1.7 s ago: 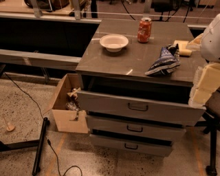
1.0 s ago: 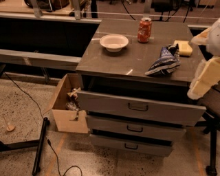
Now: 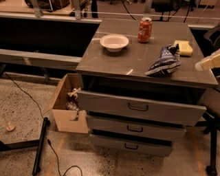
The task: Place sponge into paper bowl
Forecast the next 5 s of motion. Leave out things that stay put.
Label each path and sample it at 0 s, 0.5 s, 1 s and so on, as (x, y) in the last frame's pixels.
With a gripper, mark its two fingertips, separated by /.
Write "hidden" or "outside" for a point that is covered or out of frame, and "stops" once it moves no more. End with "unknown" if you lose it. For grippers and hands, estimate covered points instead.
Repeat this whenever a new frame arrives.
robot gripper: (198, 67)/(205, 61) (195, 61)/(201, 57) (190, 60)/(196, 56) (186, 59)/(191, 55) (182, 55)/(188, 52) (179, 52)/(186, 49) (178, 52)/(186, 49) (177, 52)/(186, 49) (177, 52)/(186, 48) (177, 50)/(186, 47) (177, 50)/(185, 47)

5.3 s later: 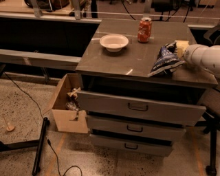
yellow sponge: (183, 48) (182, 47) (181, 46) (181, 37) (180, 23) (169, 30) (148, 44) (135, 46) (134, 41) (130, 32) (123, 29)
robot gripper: (176, 51)/(185, 47) (177, 50)/(185, 47) (177, 50)/(185, 46) (178, 41)/(186, 37) (179, 29)/(187, 23) (169, 33)/(176, 28) (152, 47)/(157, 42) (139, 50)/(144, 43) (138, 45)/(143, 37) (133, 35)/(138, 28) (126, 32)/(130, 25)

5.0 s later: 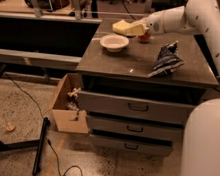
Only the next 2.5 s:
yellow sponge: (123, 29) (119, 30) (117, 32) (115, 33) (115, 38) (115, 43)
robot gripper: (126, 32)/(130, 25) (121, 33)/(125, 27) (119, 35)/(123, 29) (116, 37)/(122, 29) (117, 38)/(123, 31) (119, 38)/(125, 32)

